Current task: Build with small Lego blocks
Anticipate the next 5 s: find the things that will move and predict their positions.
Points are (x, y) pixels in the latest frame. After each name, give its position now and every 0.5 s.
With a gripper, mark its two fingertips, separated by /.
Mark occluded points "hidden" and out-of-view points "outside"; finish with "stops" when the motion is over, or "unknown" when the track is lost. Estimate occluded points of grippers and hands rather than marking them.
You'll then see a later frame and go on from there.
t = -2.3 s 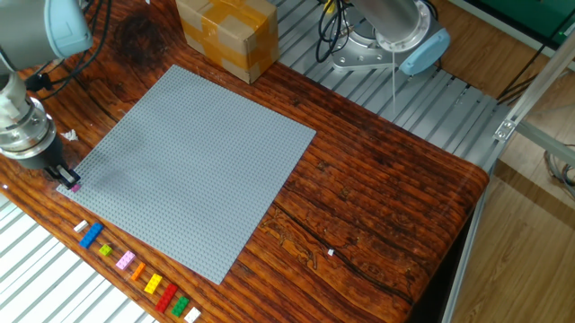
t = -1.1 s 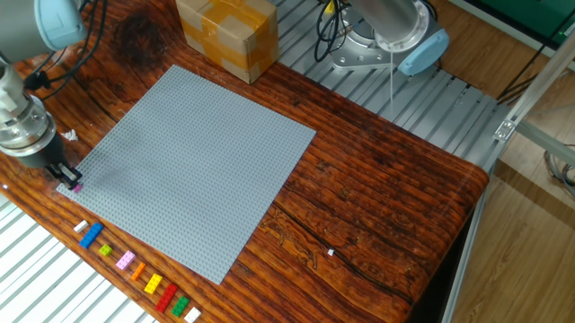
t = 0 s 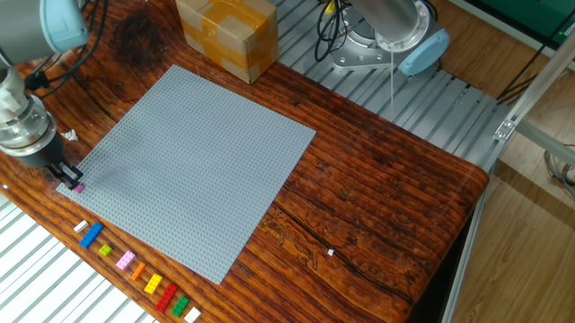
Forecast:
gripper: (72, 187)/(72, 187) (69, 189)/(69, 189) (70, 184)/(70, 184) (74, 181)/(72, 180) (74, 184)/(66, 177) (75, 199)/(65, 190) (71, 217)/(63, 207) (69, 227)/(61, 217) (71, 232)/(63, 222) (75, 234)/(68, 224) (79, 233)/(72, 224)

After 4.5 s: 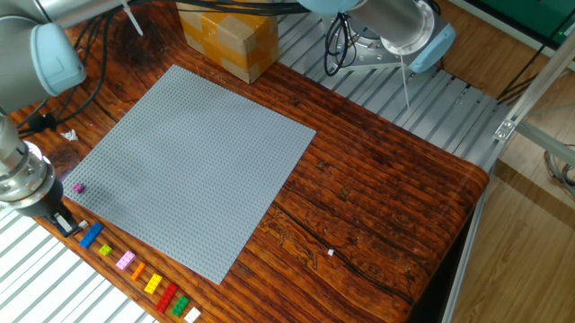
narrow white Lego brick: (81, 226) (81, 226) (81, 226) (81, 226) (81, 226) (80, 220) (79, 210) (79, 202) (82, 192) (86, 183) (90, 178)
gripper: (76, 233)/(68, 224) (79, 233)/(72, 225) (82, 233)/(74, 225) (82, 233)/(75, 225) (79, 230)/(77, 229) (79, 227)/(79, 227) (79, 217)/(79, 216) (68, 203)/(67, 203) (71, 190)/(71, 190) (80, 188)/(80, 188) (86, 186)/(86, 186)

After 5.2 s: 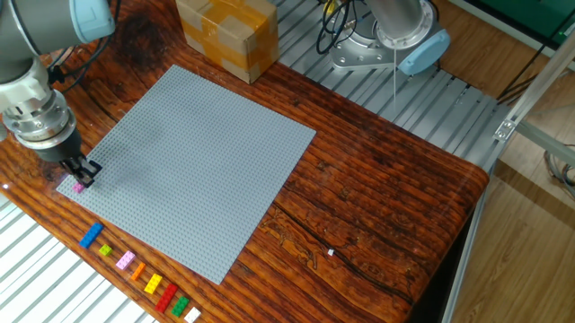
narrow white Lego brick: (92, 177) (93, 181) (93, 185) (93, 188) (93, 188) (93, 188) (86, 188) stops
gripper: (87, 184)/(87, 184) (89, 188)/(89, 188) (90, 193)/(89, 193) (89, 197)/(88, 197) (87, 199)/(86, 199) (88, 199)/(82, 195) (94, 199)/(78, 190) (93, 198)/(77, 189) (89, 195)/(73, 184) (85, 204)/(71, 192) (86, 217)/(72, 206)

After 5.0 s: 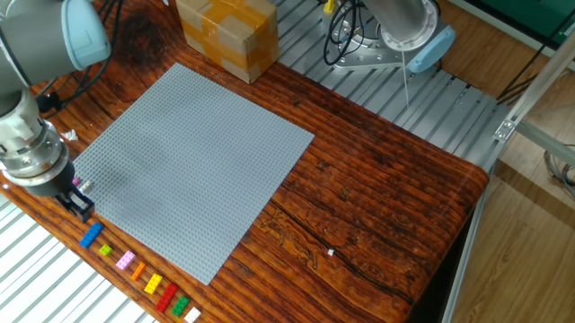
gripper: (86, 219)/(71, 208) (88, 230)/(74, 219) (88, 237)/(75, 227) (91, 239)/(81, 232) (98, 235)/(84, 227) (100, 231)/(85, 224) (101, 231)/(86, 224) (101, 232)/(88, 225) (100, 234)/(86, 227) (95, 234)/(86, 229) (88, 231)/(88, 231)

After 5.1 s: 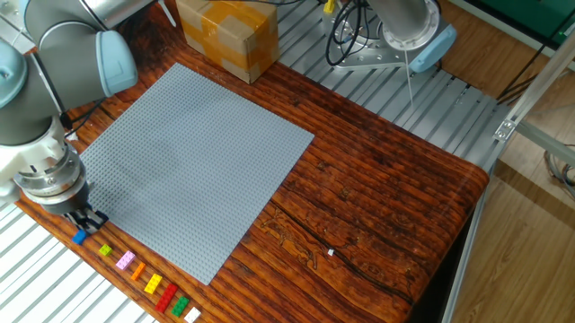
blue Lego brick: (84, 232) (77, 227) (77, 213) (85, 200) (88, 195) (89, 194) (87, 195) (85, 191) (85, 189) (92, 187) (97, 186)
gripper: (87, 230)/(87, 230) (80, 225)/(79, 224) (78, 211)/(77, 211) (87, 199)/(87, 199) (92, 193)/(91, 192) (92, 193)/(92, 193) (90, 196)/(90, 196) (88, 190)/(87, 190) (88, 187)/(88, 187) (95, 185)/(95, 185) (99, 185)/(99, 185)

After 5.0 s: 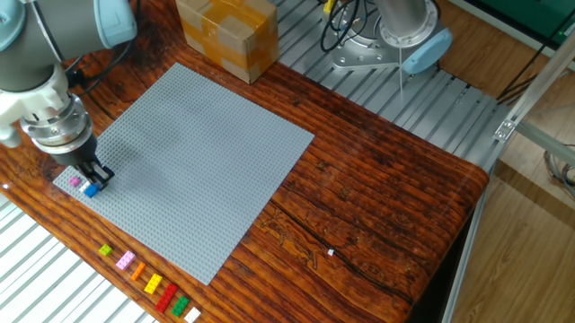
gripper: (99, 185)/(99, 185) (101, 188)/(100, 187) (101, 190)/(101, 190) (101, 193)/(100, 193) (100, 194)/(100, 194) (97, 199)/(97, 199) (101, 196)/(89, 189) (103, 195)/(85, 185) (102, 190)/(86, 179) (98, 187)/(93, 183) (95, 188)/(94, 187)

